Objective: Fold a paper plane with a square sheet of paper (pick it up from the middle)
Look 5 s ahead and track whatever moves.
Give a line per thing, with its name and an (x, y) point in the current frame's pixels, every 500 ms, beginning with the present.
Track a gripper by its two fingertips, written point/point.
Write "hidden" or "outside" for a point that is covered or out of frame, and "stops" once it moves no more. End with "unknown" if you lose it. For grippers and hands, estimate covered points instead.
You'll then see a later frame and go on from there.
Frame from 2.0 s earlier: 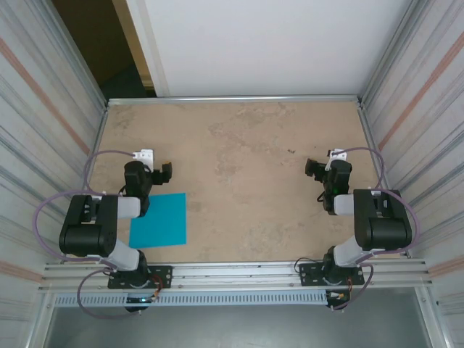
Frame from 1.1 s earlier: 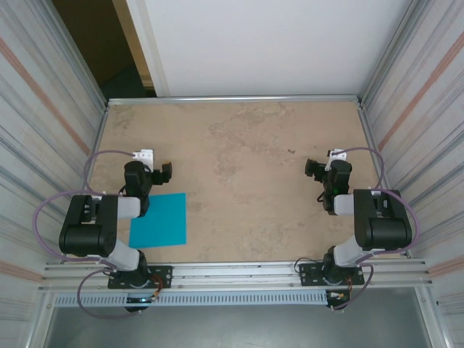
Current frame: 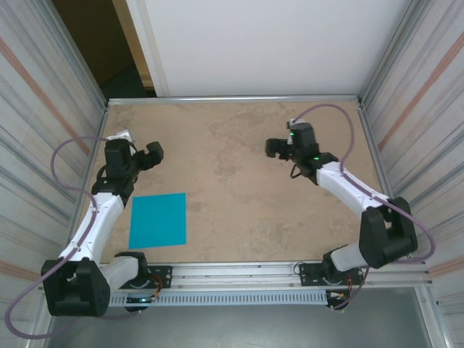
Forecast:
teal square paper sheet: (158, 220) (158, 220) (158, 220) (165, 214) (195, 188) (223, 170) (223, 170) (230, 178) (240, 190) stops
robot's left gripper: (132, 156)/(156, 147) (129, 163)/(150, 151) (121, 165)/(141, 150) (122, 165)/(141, 150) (126, 166)/(145, 152) (138, 168)/(155, 153) (145, 167)/(162, 154) (153, 168)/(169, 155) (194, 175)/(211, 167) (218, 184)/(232, 178) (222, 186)/(232, 181)
robot's right gripper: (271, 144)/(296, 144) (198, 189)/(219, 177) (177, 203)/(196, 186) (183, 202)/(201, 185) (225, 173)/(246, 161) (231, 158)/(250, 155) (211, 166)/(219, 167) (216, 179)/(224, 179) (244, 174)/(256, 178) (254, 181)/(263, 185) (254, 186)/(263, 190)

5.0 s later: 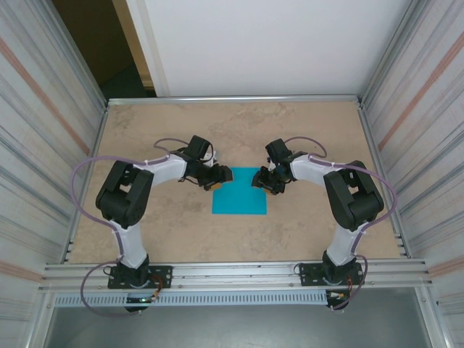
teal square paper sheet: (240, 190) (239, 189) (235, 185) (230, 184) (228, 183) (227, 175) (234, 151) (236, 148) (236, 151) (236, 156) (257, 156)
robot's left gripper: (222, 186)/(232, 181) (222, 187)/(234, 182) (221, 187)/(235, 180) (220, 188)/(234, 181) (220, 188)/(231, 184) (223, 180)/(227, 178) (230, 152)/(233, 150) (232, 149)/(233, 146) (227, 153)/(229, 150) (225, 158)/(230, 153) (197, 152)/(208, 142)
robot's right gripper: (254, 186)/(263, 190) (252, 185)/(261, 189) (243, 183)/(250, 186) (236, 183)/(243, 185) (235, 183)/(241, 185) (251, 174)/(259, 180) (248, 152)/(256, 161) (237, 148)/(242, 155) (243, 147)/(245, 151) (248, 152)/(248, 152) (272, 145)/(273, 145)

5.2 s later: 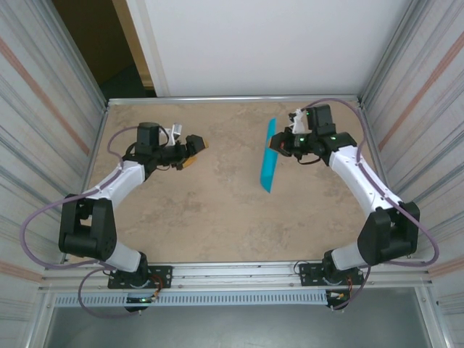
teal square paper sheet: (269, 154) (253, 168) (241, 179) stops
robot's left gripper: (196, 157)/(208, 147) (200, 169)/(212, 159) (216, 182)/(228, 175) (226, 180)/(236, 175) (229, 181)/(238, 177) (230, 184)/(237, 181) (229, 185)/(237, 183) (229, 187)/(238, 186) stops
robot's right gripper: (268, 145)/(268, 146) (230, 174)/(230, 174) (239, 171)/(239, 172) (243, 177)/(244, 177) (245, 178)/(245, 178) (245, 178)/(247, 179) (261, 173)/(267, 177) (269, 175)/(275, 179) (280, 171)/(287, 177) (279, 173)/(286, 178) (277, 174)/(283, 180)

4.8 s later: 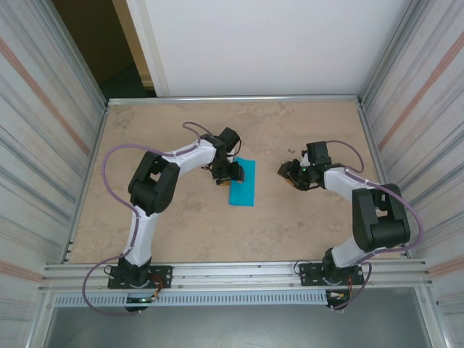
robot's left gripper: (229, 189)/(240, 187) (229, 189)/(239, 188) (229, 189)/(239, 188) (228, 189)/(239, 188) (228, 189)/(239, 188) (228, 189)/(239, 188) (231, 184)/(244, 183) (240, 169)/(247, 167) (247, 183)/(249, 183) (241, 186)/(243, 185) (239, 186)/(241, 186)
robot's right gripper: (279, 173)/(286, 179) (274, 176)/(280, 181) (264, 179)/(270, 183) (249, 182)/(250, 183) stops

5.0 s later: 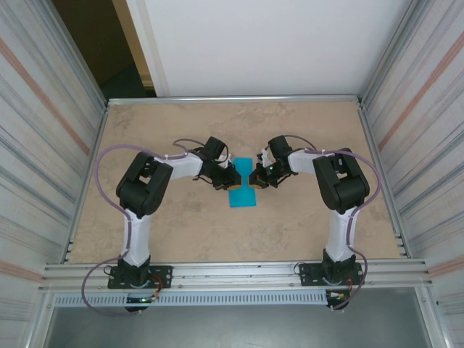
robot's left gripper: (239, 186)/(241, 186) (220, 181)/(223, 179) (240, 182)/(242, 181) (220, 174)/(222, 172) (242, 173)/(245, 172) (228, 168)/(230, 167) (227, 161)/(229, 160) (236, 168)/(238, 167) (231, 163)/(233, 162) (219, 156)/(221, 155) (239, 175)/(241, 174)

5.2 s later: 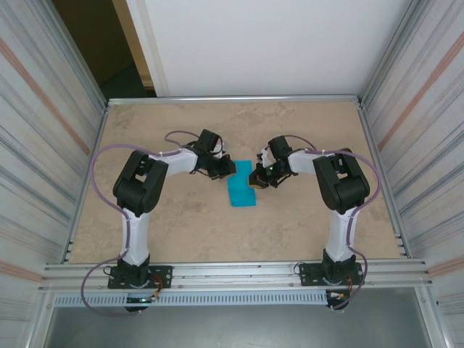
robot's left gripper: (234, 174)/(236, 173) (226, 174)/(227, 174) (237, 186)/(239, 185) (227, 193)/(229, 192) (234, 192)/(236, 192) (232, 201)/(234, 201) (230, 198)/(232, 197) (233, 204)/(234, 204) (216, 197)/(221, 194) (228, 175)/(234, 171) (231, 176)/(237, 173)
robot's right gripper: (249, 186)/(250, 186) (250, 186)/(250, 187) (249, 186)/(250, 187) (249, 187)/(250, 187) (249, 187)/(250, 187) (250, 187)/(250, 187) (250, 187)/(250, 187) (250, 187)/(250, 187) (244, 184)/(245, 184) (253, 178)/(264, 184) (253, 178)/(265, 185)

